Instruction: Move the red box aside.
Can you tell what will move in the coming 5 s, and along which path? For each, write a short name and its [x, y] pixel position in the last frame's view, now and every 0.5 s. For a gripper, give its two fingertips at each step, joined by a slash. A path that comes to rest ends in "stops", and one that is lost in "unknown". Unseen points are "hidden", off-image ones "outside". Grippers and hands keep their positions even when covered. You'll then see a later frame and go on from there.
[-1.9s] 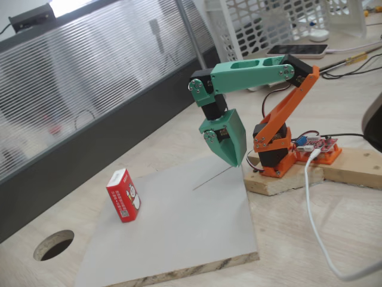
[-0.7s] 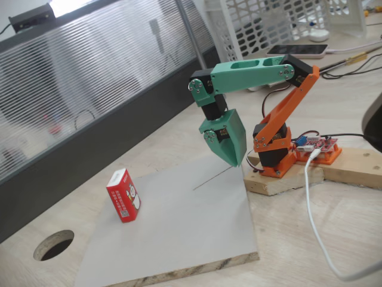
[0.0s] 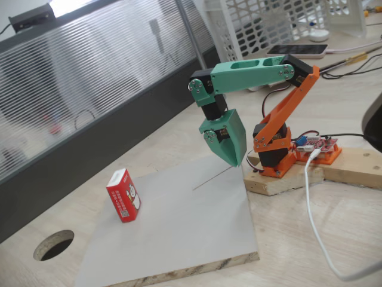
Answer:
green robot gripper: [236, 166]/[239, 165] [224, 165]/[227, 164] [212, 163]/[215, 162] [198, 172]/[201, 171] [184, 181]/[187, 180] [171, 189]/[175, 188] [166, 193]/[169, 192] [160, 197]/[164, 196] [159, 202]/[162, 201] [158, 207]/[161, 206] [157, 210]/[160, 209]

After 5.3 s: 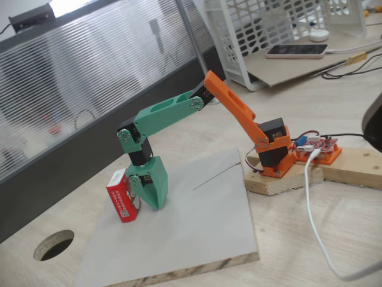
small red box: [124, 196] [124, 196] [114, 201] [76, 223] [68, 227] [64, 230] stops
green robot gripper: [156, 210]/[160, 209] [156, 210]/[160, 209] [143, 209]/[147, 209] [92, 207]/[96, 208] [107, 200]/[111, 200] [124, 189]/[128, 189] [143, 173]/[146, 172] [167, 159]/[170, 158] [212, 158]/[215, 157] [230, 170]/[233, 170] [235, 172]/[238, 171]

